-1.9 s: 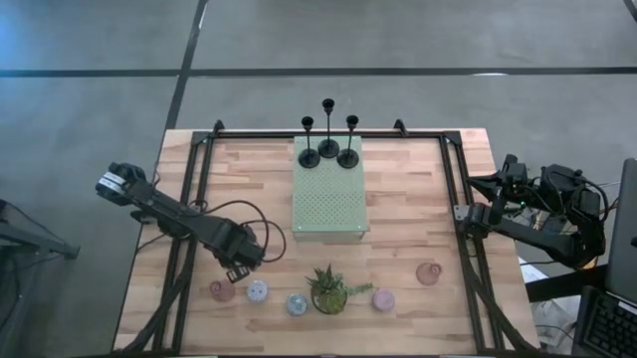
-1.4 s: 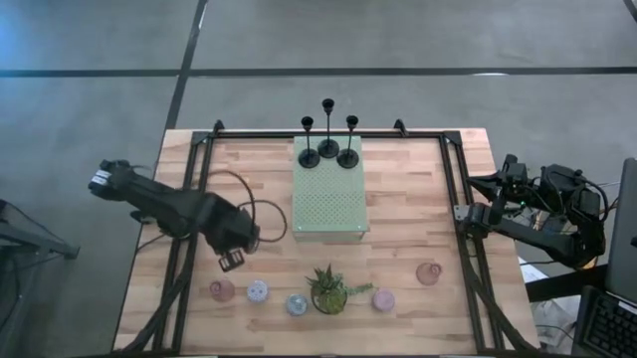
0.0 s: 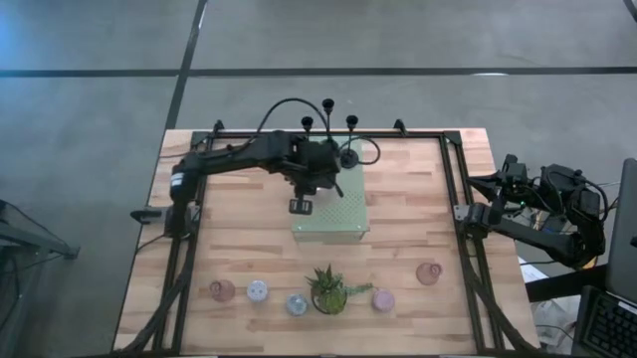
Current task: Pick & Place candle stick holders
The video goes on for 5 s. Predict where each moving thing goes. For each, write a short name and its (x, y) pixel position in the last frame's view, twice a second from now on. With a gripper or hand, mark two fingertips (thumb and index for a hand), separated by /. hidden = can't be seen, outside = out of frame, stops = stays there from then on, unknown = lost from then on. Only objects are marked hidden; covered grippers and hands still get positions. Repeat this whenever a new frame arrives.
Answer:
robot's left gripper: (312, 184)/(311, 186) (318, 177)/(318, 179) (318, 172)/(318, 176) (323, 165)/(323, 170) (306, 173)/(307, 179) (306, 189)/(307, 194) (310, 174)/(316, 185) (319, 163)/(327, 173) (326, 158)/(335, 167) (326, 153)/(334, 160) (329, 150)/(337, 159)

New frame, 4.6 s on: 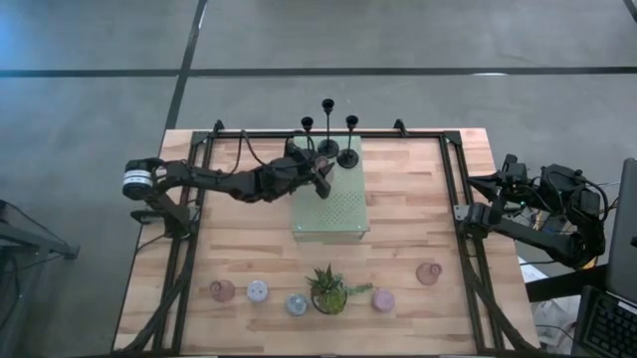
robot's left gripper: (327, 152)/(335, 160) (329, 149)/(337, 159) (320, 147)/(328, 157) (308, 155)/(316, 165) (303, 166)/(310, 174) (311, 164)/(317, 171) (318, 161)/(323, 168) (319, 158)/(324, 165) (320, 157)/(326, 164) (324, 158)/(329, 165) (317, 157)/(323, 163)

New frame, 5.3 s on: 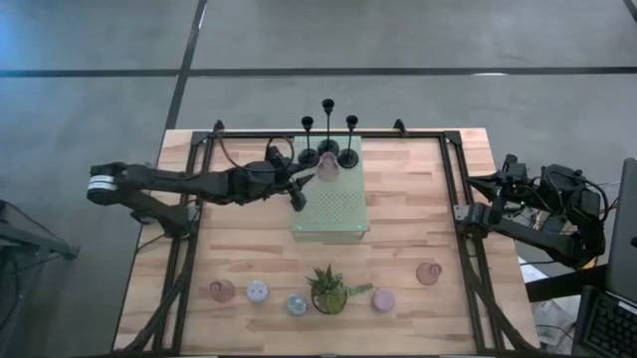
pink glass candlestick holder: (222, 290) (222, 290) (222, 290) (222, 290) (222, 290) (226, 293) (234, 299) (235, 300) (237, 303) (241, 306) (244, 307)
human hand: outside (3, 107)/(2, 95) (63, 114)/(68, 108) (123, 121)/(134, 121) outside outside outside outside outside outside outside
robot's left gripper: (309, 165)/(313, 173) (245, 206)/(246, 215) (196, 241)/(194, 250) (200, 263)/(198, 272) (202, 285)/(202, 294) (220, 296)/(219, 303) (228, 298)/(225, 315) (238, 295)/(231, 314) (240, 299)/(232, 314) (246, 305)/(239, 317) (253, 306)/(248, 315)

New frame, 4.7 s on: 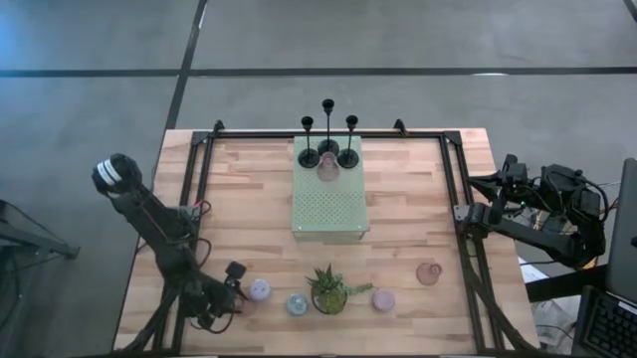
pink glass candlestick holder: (243, 306) (245, 307) (274, 247) (297, 195) (307, 175) stops
robot's left gripper: (249, 305)/(243, 316) (256, 310)/(251, 319) (287, 238)/(287, 248) (304, 157)/(309, 163) (309, 166)/(314, 172) (309, 169)/(314, 175) (310, 169)/(315, 175) (311, 165)/(319, 175) (307, 162)/(315, 172) (286, 171)/(294, 184) (264, 193)/(265, 198)

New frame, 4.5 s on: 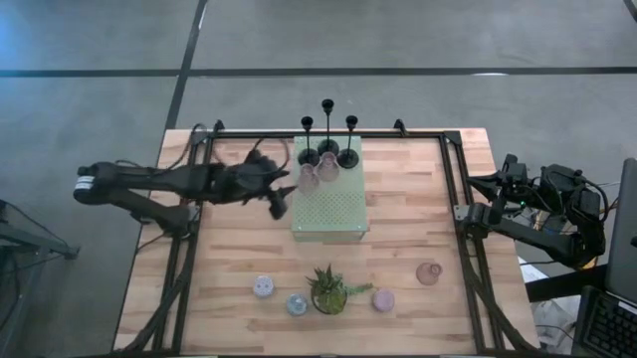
robot's left gripper: (286, 171)/(294, 184) (264, 193)/(265, 198) (260, 200)/(260, 201) (260, 207)/(260, 208) stops
robot's right gripper: (466, 179)/(466, 179) (466, 179)/(466, 179) (466, 179)/(466, 179) (466, 179)/(466, 179) (465, 180)/(465, 180) (450, 176)/(450, 176) (438, 182)/(438, 182) (443, 206)/(443, 206) (418, 244)/(418, 244) (447, 263)/(447, 263) (455, 279)/(455, 279)

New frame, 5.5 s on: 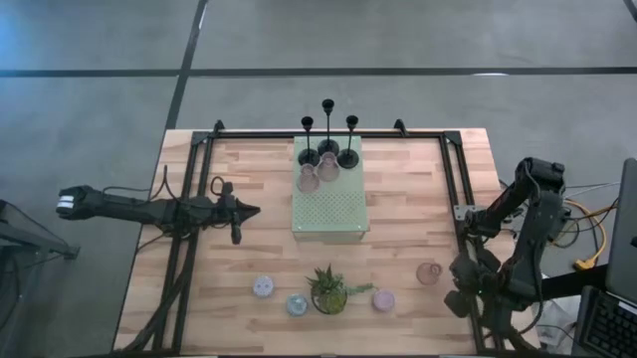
pink glass candlestick holder: (428, 273) (428, 273) (428, 273) (428, 272) (427, 263) (430, 236) (409, 200) (378, 189) (357, 181) (351, 178) (347, 177)
robot's right gripper: (454, 283)/(454, 283) (444, 287)/(451, 279) (431, 283)/(442, 270) (424, 278)/(433, 267) (418, 269)/(423, 264) (424, 234)/(428, 228) (405, 195)/(409, 188) (372, 186)/(375, 179) (349, 177)/(353, 171) (342, 173)/(346, 167) (339, 173)/(343, 168)

